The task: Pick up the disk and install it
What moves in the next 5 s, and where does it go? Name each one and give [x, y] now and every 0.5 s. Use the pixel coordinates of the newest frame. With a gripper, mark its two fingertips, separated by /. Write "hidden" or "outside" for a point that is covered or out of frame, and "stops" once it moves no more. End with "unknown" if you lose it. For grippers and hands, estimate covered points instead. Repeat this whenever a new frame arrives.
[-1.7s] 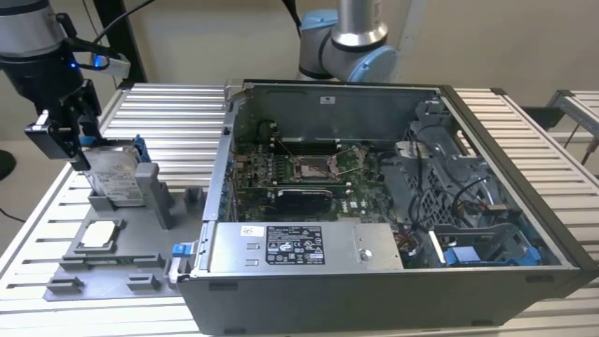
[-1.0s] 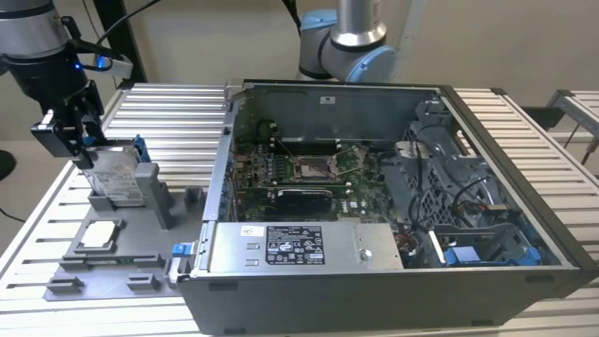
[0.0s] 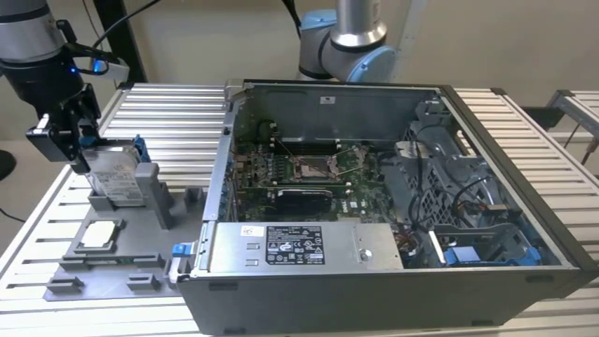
gripper: [97, 138]/[79, 173] [98, 140]/[79, 175] [99, 141]/[80, 177] [100, 143]/[81, 178] [100, 143]/[82, 179] [96, 158]/[90, 171] [95, 166]/[95, 166] stops

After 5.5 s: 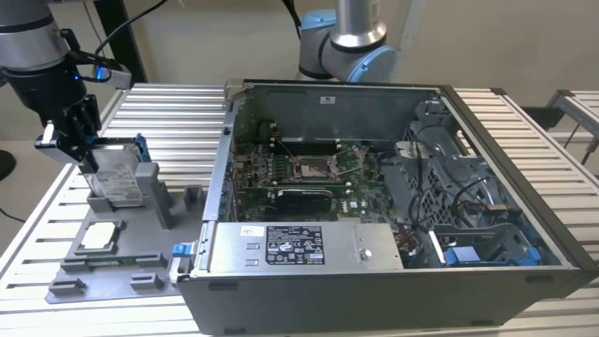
hard disk in blue caddy: [121, 174] [120, 173] [120, 172] [119, 170] [118, 168] [117, 164] [115, 161] [114, 159] [112, 154] [109, 148] [106, 140]
gripper: [94, 166]/[94, 166] [94, 165]/[94, 165] [94, 164]/[94, 164] [92, 162]/[92, 162] [90, 158]/[90, 158] [88, 154]/[88, 154] [86, 151]/[86, 151] [85, 149]/[85, 149] [82, 143]/[82, 143] [77, 136]/[77, 136] [73, 127]/[73, 127]

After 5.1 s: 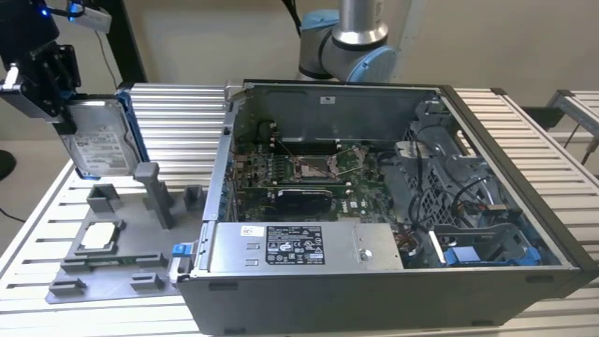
hard disk in blue caddy: [106, 139] [102, 130] [96, 119] [90, 108] [83, 94] [75, 79] [68, 66] [64, 58] [65, 58] [76, 58] [93, 59]
gripper: [73, 126]/[73, 126] [68, 117]/[68, 117] [62, 106]/[62, 106] [55, 93]/[55, 93] [47, 78]/[47, 78] [37, 61]/[37, 61] [27, 43]/[27, 43] [24, 37]/[24, 37] [24, 37]/[24, 37] [37, 37]/[37, 37] [57, 37]/[57, 37]

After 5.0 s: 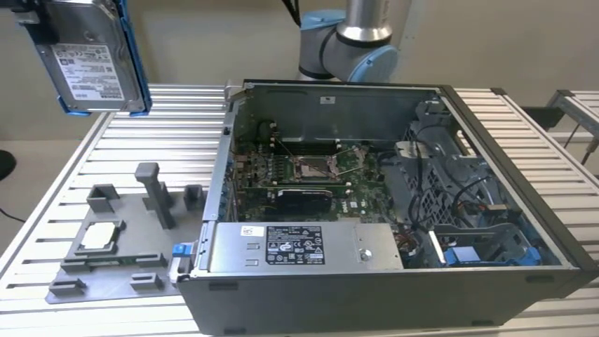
hard disk in blue caddy: [93, 59] [111, 59] [130, 59] [147, 59] [165, 60] [182, 60] [198, 60] [213, 60] [224, 61] [239, 61] [256, 61]
gripper: [57, 37]/[57, 37] [77, 37]/[77, 37] [97, 38]/[97, 38] [116, 38]/[116, 38] [136, 38]/[136, 38] [155, 39]/[155, 39] [173, 39]/[173, 39] [189, 39]/[189, 39] [199, 39]/[199, 39] [214, 39]/[214, 39] [233, 40]/[233, 40]

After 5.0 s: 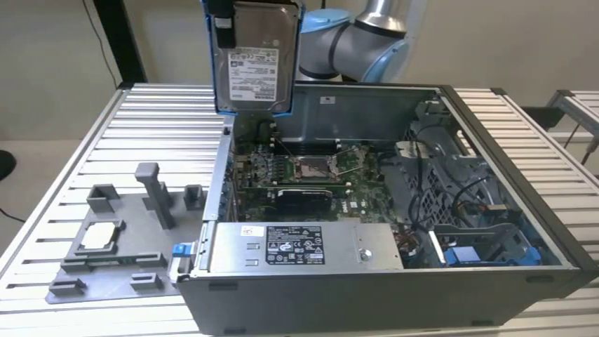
hard disk in blue caddy: [256, 61] [272, 61] [289, 62] [306, 63] [323, 63] [340, 64] [356, 65] [373, 65] [389, 65] [405, 65] [421, 65]
gripper: [233, 40]/[233, 40] [251, 41]/[251, 41] [269, 41]/[269, 41] [287, 42]/[287, 42] [304, 43]/[304, 43] [322, 44]/[322, 44] [339, 44]/[339, 44] [356, 45]/[356, 45] [371, 45]/[371, 45] [388, 45]/[388, 45] [404, 45]/[404, 45]

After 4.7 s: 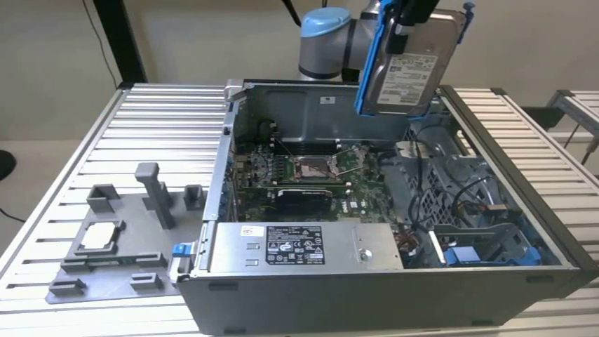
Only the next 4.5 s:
hard disk in blue caddy: [412, 65] [428, 65] [443, 65] [459, 66] [463, 68] [467, 70] [471, 73] [476, 78] [483, 84] [489, 90]
gripper: [394, 45]/[394, 45] [411, 46]/[411, 46] [427, 46]/[427, 46] [444, 46]/[444, 46] [449, 46]/[449, 46] [450, 48]/[450, 48] [455, 52]/[455, 52] [460, 57]/[460, 57] [466, 63]/[466, 63] [472, 70]/[472, 70]

